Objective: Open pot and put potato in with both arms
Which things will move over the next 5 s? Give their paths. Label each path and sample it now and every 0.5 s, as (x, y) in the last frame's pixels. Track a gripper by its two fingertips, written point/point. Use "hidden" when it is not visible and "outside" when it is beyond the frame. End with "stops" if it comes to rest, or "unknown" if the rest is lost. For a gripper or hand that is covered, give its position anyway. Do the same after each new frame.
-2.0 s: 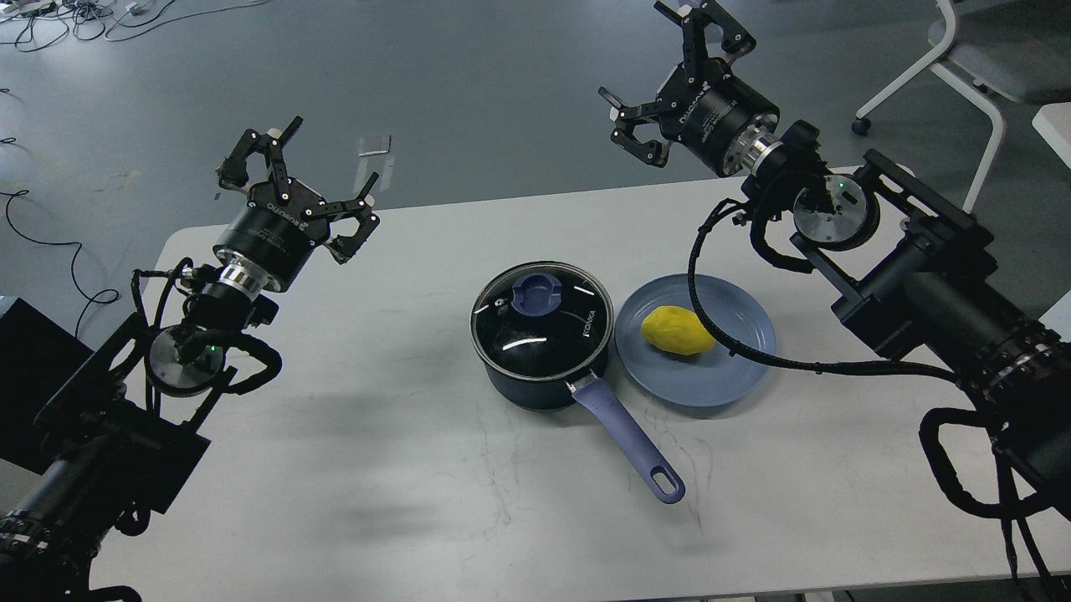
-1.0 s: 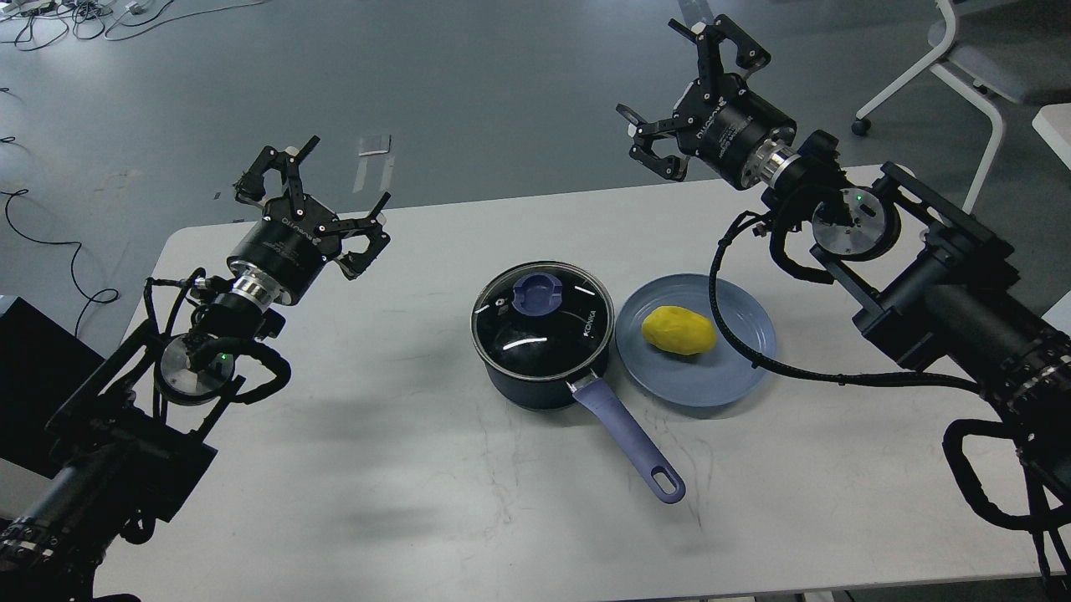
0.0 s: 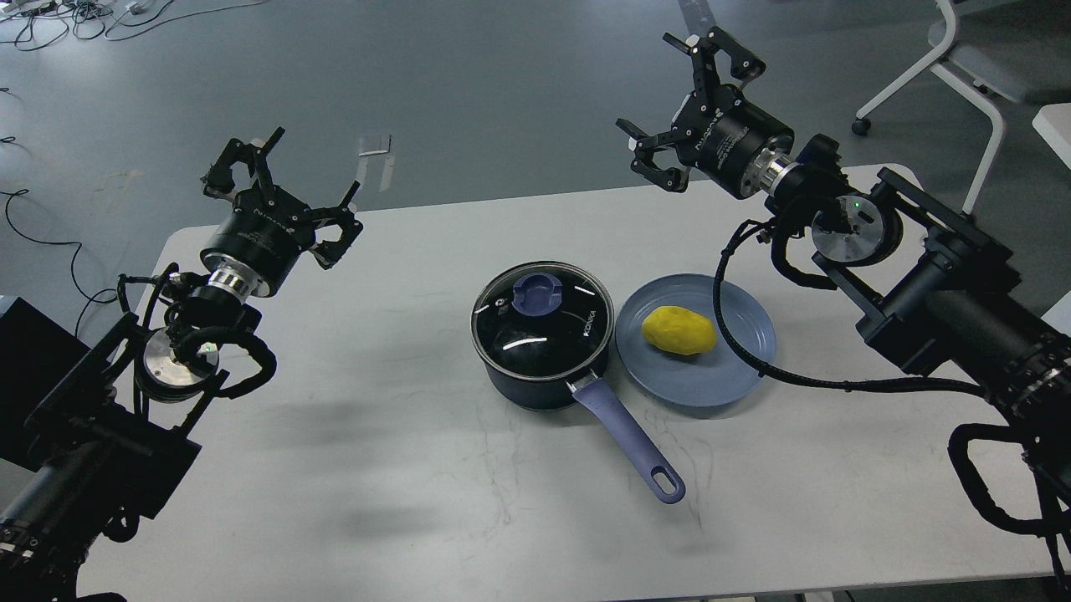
robot's left gripper: (277, 129)/(349, 176) (233, 47)/(286, 118) (416, 105)/(391, 132) (548, 222)/(496, 178) (603, 281)/(557, 224) (601, 311)/(558, 256) (600, 299)/(556, 246) (589, 310)/(546, 260) (588, 317)/(545, 269) (586, 326)/(552, 284) (582, 311)/(566, 293)
robot's right gripper: (663, 34)/(618, 113) (668, 42)/(623, 119) (720, 46)/(674, 122) (775, 48)/(727, 124) (780, 53)/(733, 128) (783, 65)/(737, 139) (783, 66)/(737, 140) (785, 68)/(739, 142) (788, 69)/(743, 143) (793, 73)/(748, 146) (791, 78)/(746, 151)

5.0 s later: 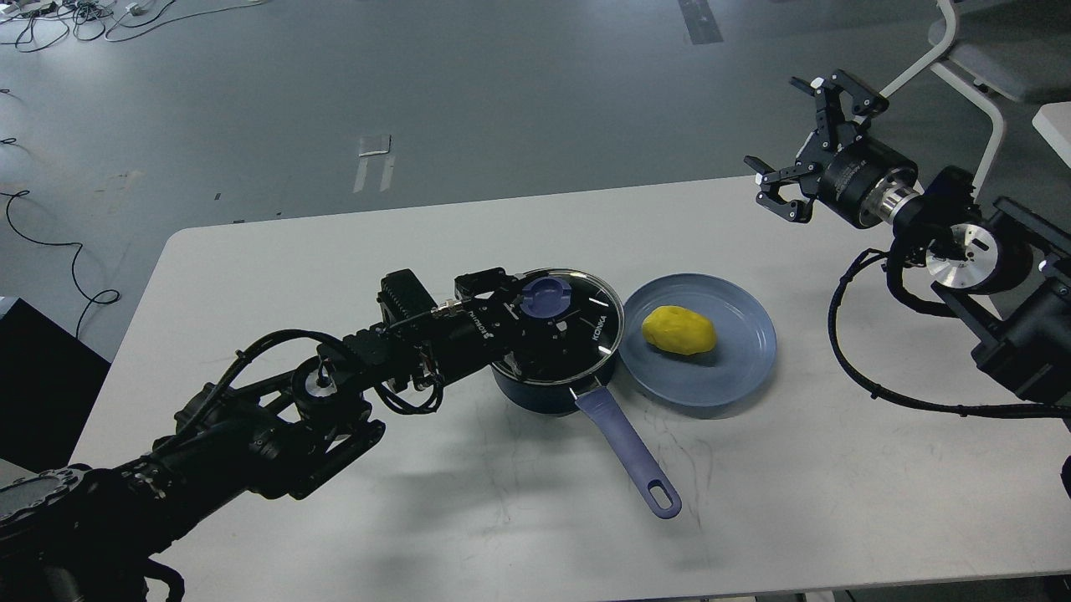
glass lid with blue knob: (552, 326) (492, 321) (412, 323) (336, 330) (335, 348) (338, 364) (344, 373) stops
robot's left gripper: (582, 311)/(566, 292) (577, 257)/(560, 240) (448, 211)/(429, 194) (355, 307)/(334, 297) (352, 333)/(328, 323) (368, 351)/(321, 332) (379, 350)/(329, 334) (364, 225)/(318, 229) (292, 68)/(308, 129) (333, 82)/(374, 152) (344, 112)/(382, 177)
robot's right gripper: (790, 78)/(746, 151) (787, 81)/(744, 154) (785, 82)/(742, 154) (776, 98)/(737, 169) (777, 96)/(738, 168) (780, 101)/(741, 172) (780, 102)/(741, 173) (798, 47)/(762, 124) (765, 9)/(752, 79) (692, 230)/(735, 221) (669, 308)/(709, 285)

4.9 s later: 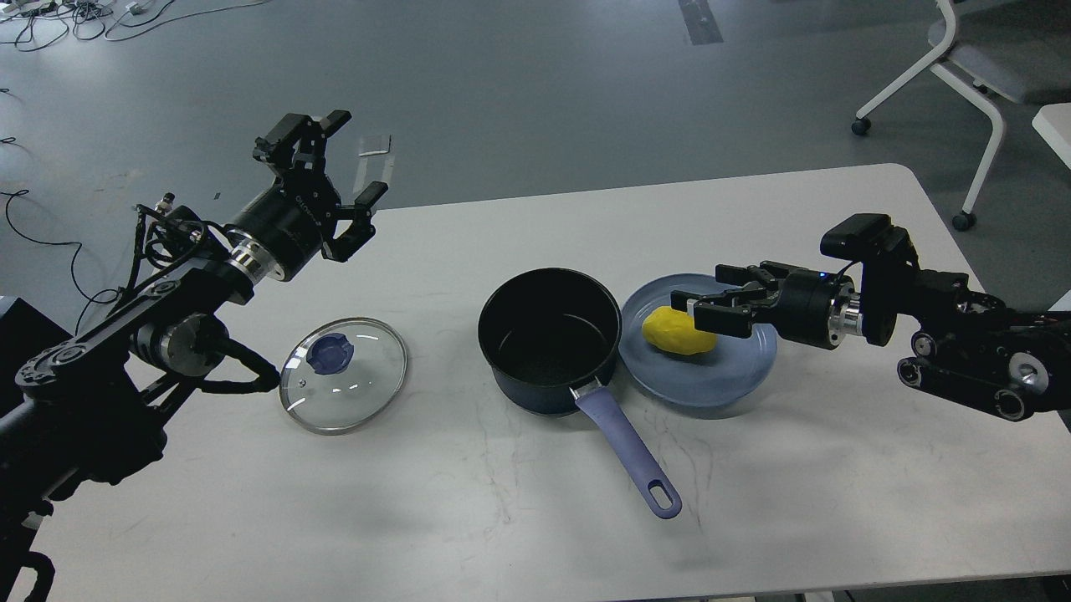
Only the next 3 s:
yellow potato: (678, 329) (678, 329) (671, 338) (671, 263) (570, 281) (563, 313) (557, 345)
robot's left gripper: (344, 111)/(382, 177) (350, 113)/(387, 179) (338, 115)/(378, 179) (336, 112)/(377, 176) (327, 111)/(368, 176) (318, 111)/(360, 175) (318, 130)/(360, 191)
robot's right gripper: (671, 300)/(712, 278) (657, 337)/(689, 310) (660, 353)/(671, 340) (660, 274)/(672, 260) (565, 293)/(574, 275) (516, 319)/(551, 274) (516, 144)/(555, 172)

